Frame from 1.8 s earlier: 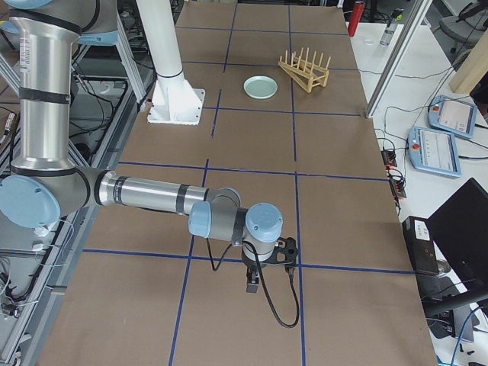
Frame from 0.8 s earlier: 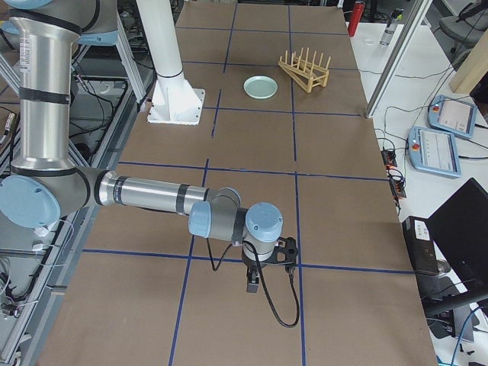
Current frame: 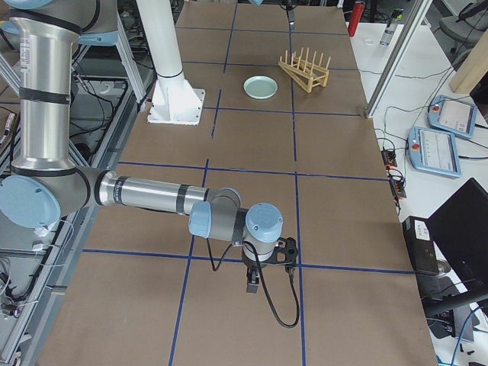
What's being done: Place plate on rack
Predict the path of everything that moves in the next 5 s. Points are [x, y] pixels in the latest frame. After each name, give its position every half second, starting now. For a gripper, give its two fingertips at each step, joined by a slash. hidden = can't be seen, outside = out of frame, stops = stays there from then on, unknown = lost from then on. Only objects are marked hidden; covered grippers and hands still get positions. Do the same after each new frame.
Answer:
pale green plate: [260, 87] [260, 87] [260, 87] [260, 87] [261, 84] [261, 82] [270, 74] [293, 55] [308, 37] [314, 38] [320, 38]
right gripper: [292, 29]/[290, 24] [288, 54]/[282, 49] [277, 79]/[271, 72] [265, 102]/[260, 94] [267, 95]/[264, 90] [269, 89]/[267, 85] [278, 75]/[277, 72] [300, 46]/[299, 44] [313, 21]/[311, 20] [317, 22]/[317, 21] [322, 23]/[323, 21]

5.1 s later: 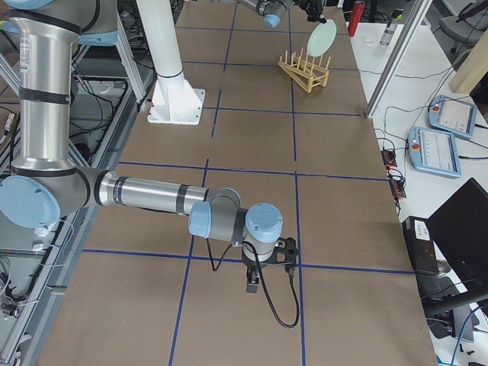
pale green plate: [322, 38] [325, 36] [324, 40] [321, 46] [319, 52] [318, 58] stops
right gripper: [323, 23]/[324, 21] [326, 21]/[327, 20] [326, 25]/[327, 23] [323, 31]/[325, 30] [322, 35]/[319, 37] [320, 38]/[313, 45] [310, 41]/[303, 40] [297, 31]/[293, 26] [286, 13]/[284, 8] outside outside

